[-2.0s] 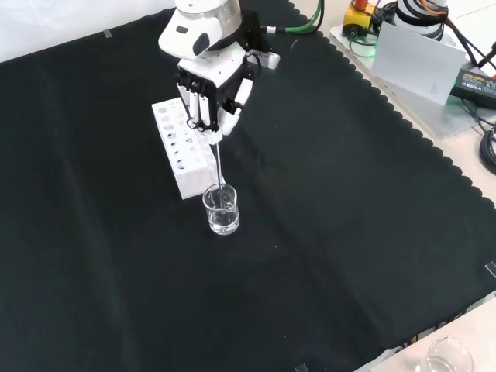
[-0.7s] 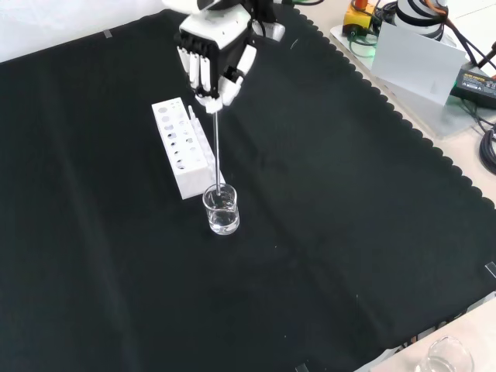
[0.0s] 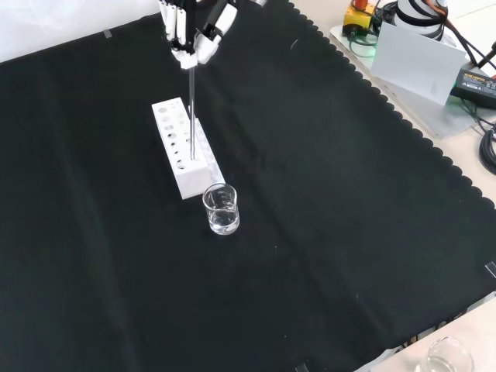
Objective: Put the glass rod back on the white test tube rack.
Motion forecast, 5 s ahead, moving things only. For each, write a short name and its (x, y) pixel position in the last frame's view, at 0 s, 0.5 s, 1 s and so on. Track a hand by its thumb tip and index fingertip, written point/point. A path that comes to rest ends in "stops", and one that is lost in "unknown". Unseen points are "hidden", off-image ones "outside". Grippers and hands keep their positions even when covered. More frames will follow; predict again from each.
glass rod: (192, 108) (184, 95) (184, 83) (187, 66) (190, 70) (192, 85) (191, 92) (188, 89) (181, 85) (185, 95) (189, 101)
white and black robot hand: (199, 59)/(188, 65) (191, 48)/(179, 52) (192, 36)/(180, 39) (196, 17)/(184, 20) (199, 22)/(187, 25) (199, 39)/(188, 43) (197, 45)/(185, 49) (194, 42)/(182, 46) (187, 40)/(174, 44) (190, 51)/(178, 55) (195, 57)/(183, 61)

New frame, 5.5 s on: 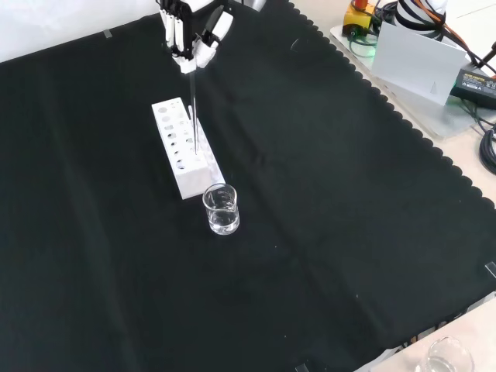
glass rod: (194, 107) (196, 109) (191, 113) (187, 106) (193, 110) (194, 113) (194, 120) (195, 131) (191, 137) stops
white and black robot hand: (199, 63)/(188, 68) (201, 65)/(191, 71) (195, 71)/(184, 76) (191, 65)/(180, 70) (197, 69)/(186, 74) (198, 72)/(187, 77) (198, 78)/(188, 84) (199, 94)/(190, 100) (194, 103)/(184, 109) (192, 107)/(182, 112) (194, 109)/(184, 114)

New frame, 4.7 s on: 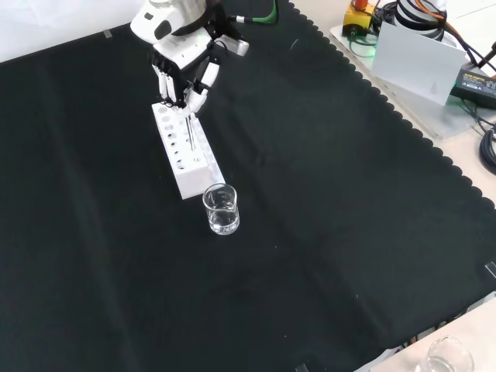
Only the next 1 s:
white and black robot hand: (192, 108)/(182, 113) (195, 110)/(185, 114) (198, 105)/(171, 107)

